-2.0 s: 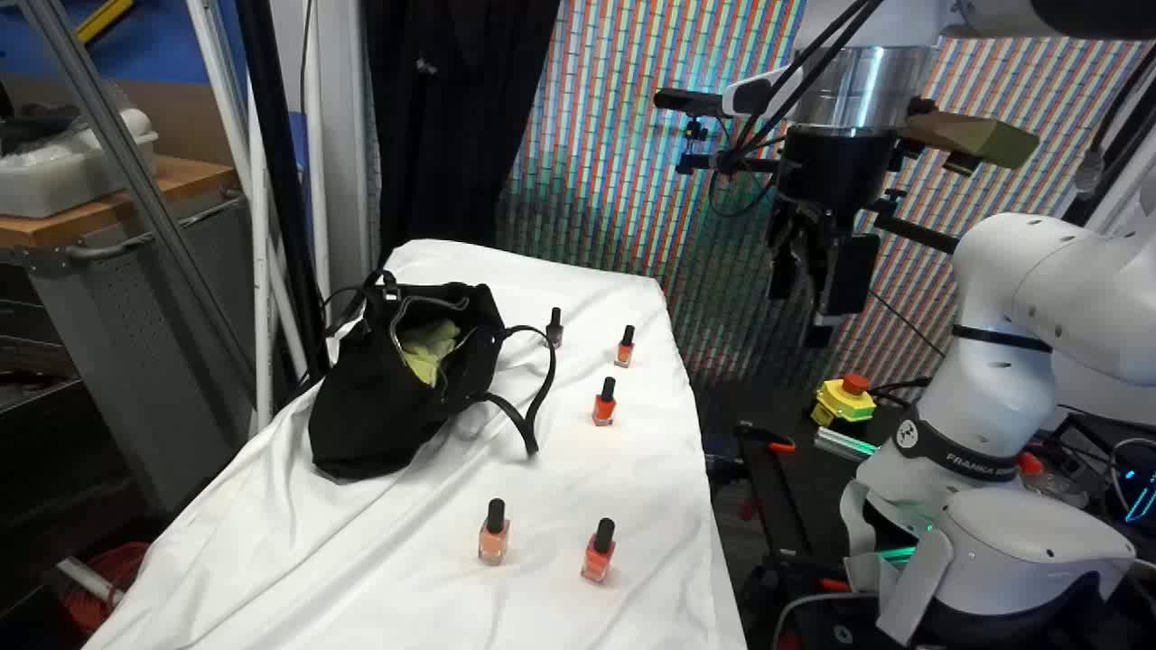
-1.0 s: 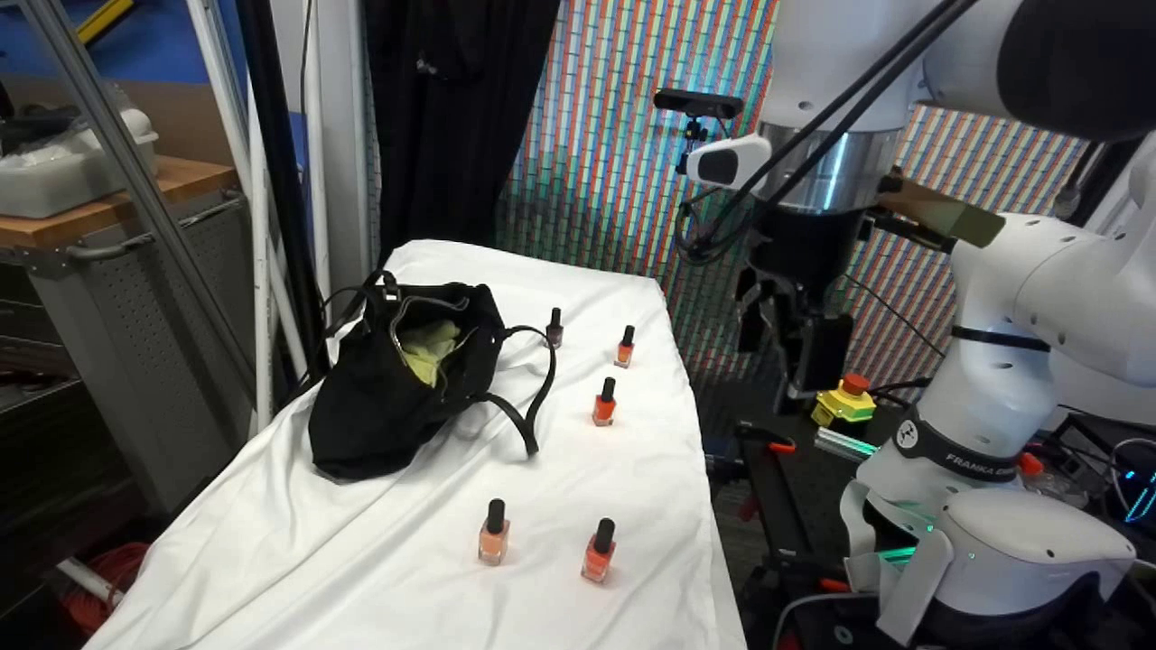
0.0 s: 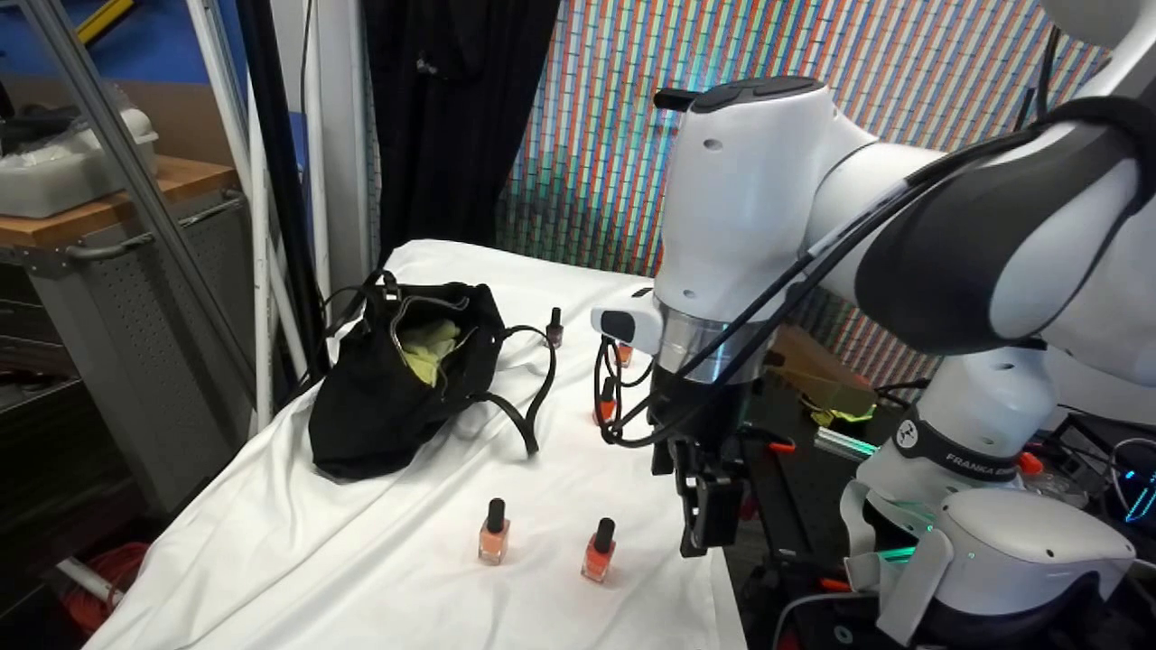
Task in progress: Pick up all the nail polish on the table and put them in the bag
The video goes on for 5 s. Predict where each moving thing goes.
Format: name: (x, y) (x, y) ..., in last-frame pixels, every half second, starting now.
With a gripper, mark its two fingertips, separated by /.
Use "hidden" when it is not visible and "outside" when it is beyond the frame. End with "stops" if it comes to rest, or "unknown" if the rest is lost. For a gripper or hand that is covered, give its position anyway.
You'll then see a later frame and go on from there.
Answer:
gripper: (661, 472)/(691, 546) (638, 510)/(656, 586) (619, 502)/(626, 573) (609, 499)/(610, 566) (601, 512)/(597, 579) (596, 520)/(591, 586) (594, 522)/(588, 589) (594, 522)/(589, 590) (595, 523)/(594, 592) (597, 540)/(599, 594) (600, 552)/(602, 583)

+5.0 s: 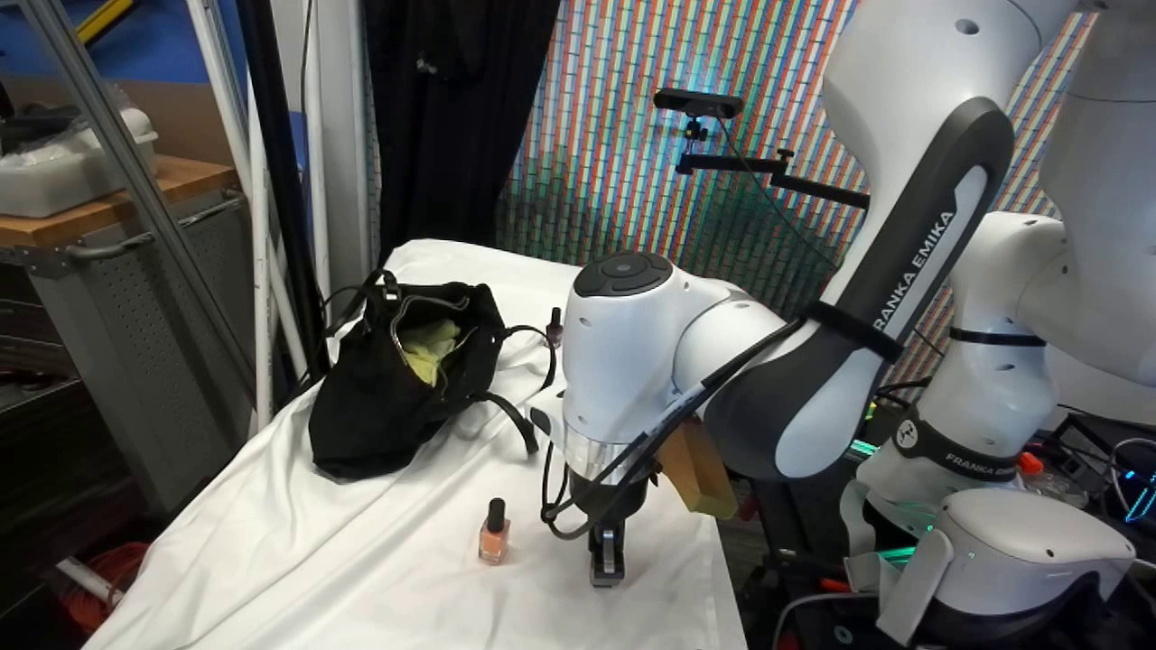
coral red nail polish bottle: (605, 552) (609, 524) (557, 434) (494, 353) (443, 335) (421, 339) (425, 361) hidden hidden hidden hidden
gripper: (600, 552)/(602, 583) (602, 522)/(603, 553) (556, 432)/(552, 459) (491, 334)/(480, 354) (440, 325)/(425, 344) (426, 323)/(407, 348) (437, 310)/(404, 355) (478, 320)/(452, 375) (531, 384)/(519, 454) (564, 458)/(560, 538) (556, 493)/(551, 572)

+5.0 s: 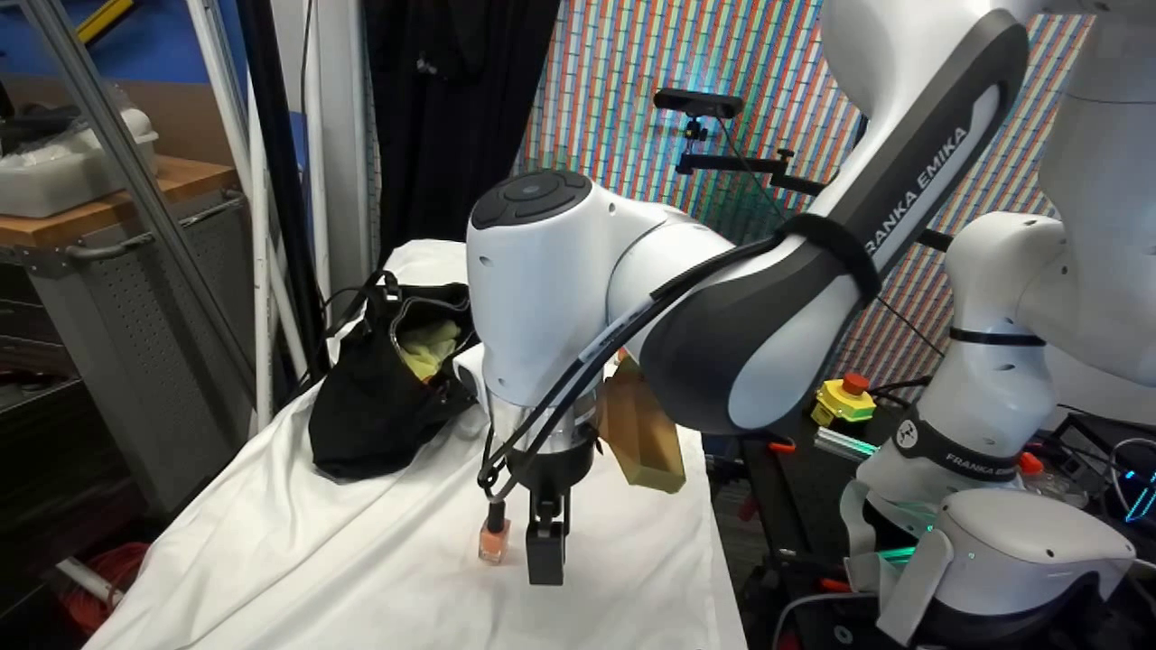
peach nail polish bottle: (493, 534) (493, 534) (493, 534) hidden hidden hidden (493, 534) (496, 530) (493, 468) (480, 364) (470, 305)
gripper: (556, 493)/(551, 572) (536, 493)/(530, 566) (519, 498)/(510, 571) (508, 502)/(497, 573) (509, 506)/(498, 576) (507, 504)/(495, 574) (503, 522)/(496, 562) (503, 526)/(498, 556) (500, 464)/(496, 491) (489, 356)/(481, 377) (482, 312)/(472, 330)

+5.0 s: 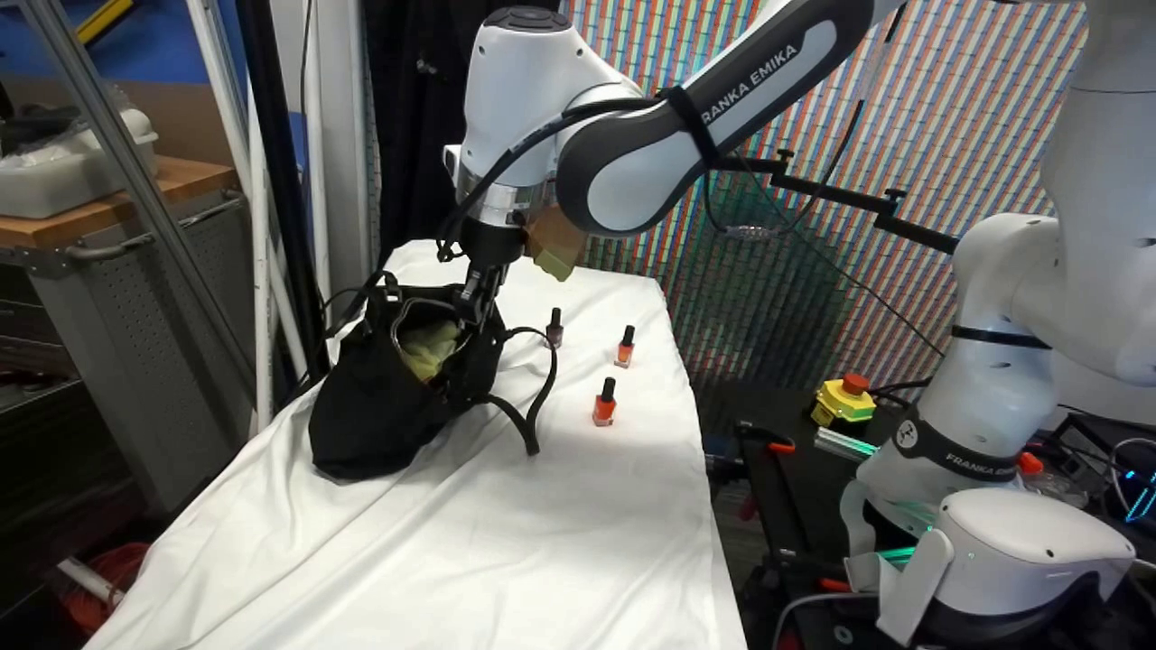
peach nail polish bottle: (470, 305) (455, 318) (441, 331) (439, 342) (445, 351) (446, 354) (446, 354) (446, 354) hidden hidden hidden
gripper: (482, 312)/(472, 330) (470, 319)/(458, 336) (455, 324)/(441, 339) (448, 326)/(428, 348) (454, 318)/(421, 356) (496, 318)/(467, 361) (558, 355)/(543, 412) (578, 444)/(575, 524) (537, 487)/(533, 578) (469, 552)/outside (441, 598)/outside

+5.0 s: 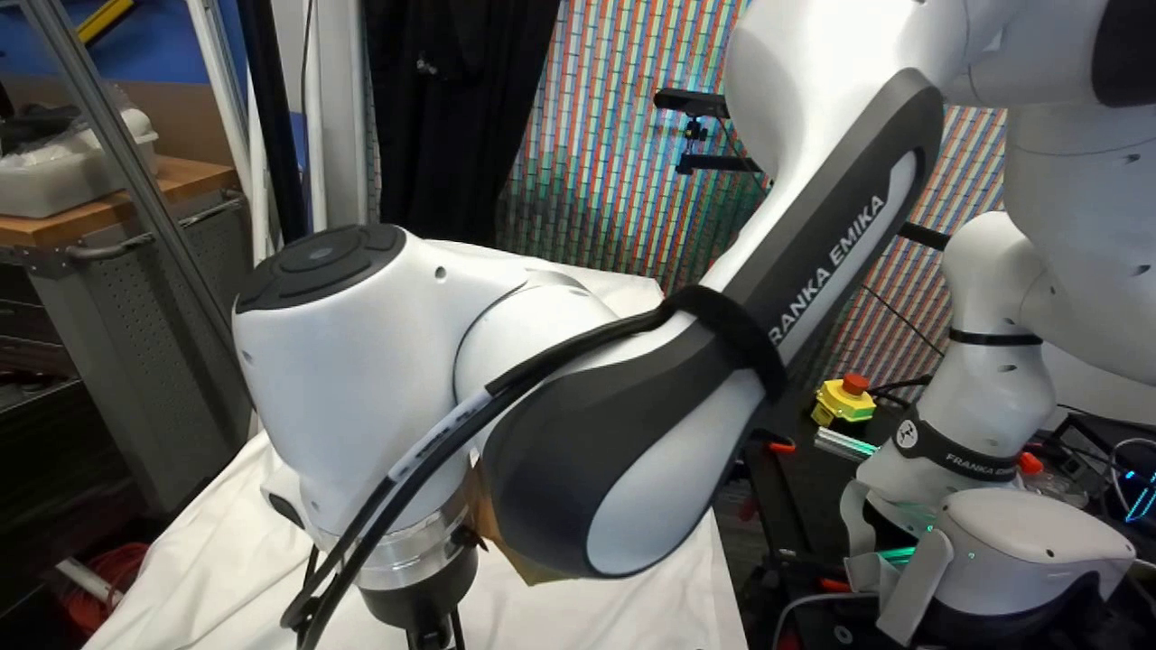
dark mauve nail polish bottle: hidden hidden hidden hidden hidden hidden hidden hidden hidden (382, 532) (399, 411)
gripper: (441, 598)/outside (433, 630)/outside (417, 646)/outside outside outside outside outside outside (392, 628)/outside (390, 508)/(384, 545) (409, 380)/(398, 405)

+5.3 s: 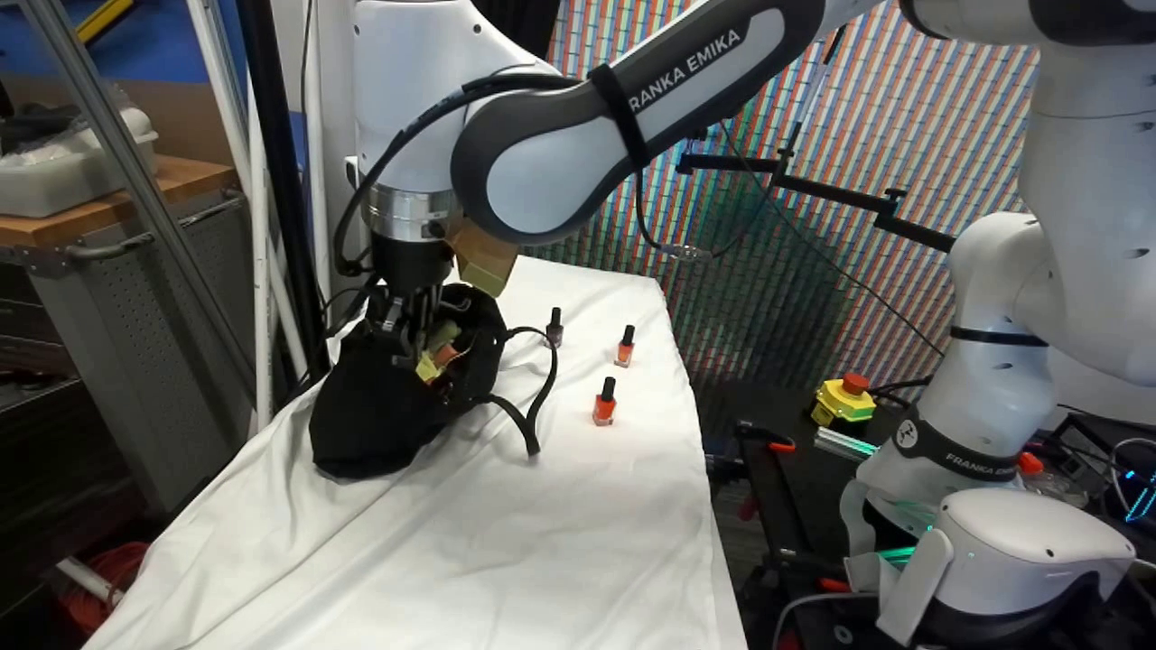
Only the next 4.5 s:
peach nail polish bottle: (446, 354) (446, 354) (446, 354) (443, 358) (437, 366) (432, 373) stops
dark mauve nail polish bottle: (408, 347) (414, 339) (420, 332) (427, 333) (435, 341) (443, 349) stops
gripper: (418, 344)/(407, 366) (430, 315)/(418, 334) (435, 315)/(422, 332) (429, 319)/(415, 337) (441, 300)/(411, 335) (471, 268)/(439, 302) (524, 238)/(491, 265) (557, 241)/(524, 263) (571, 264)/(538, 283) (571, 287)/(542, 306)

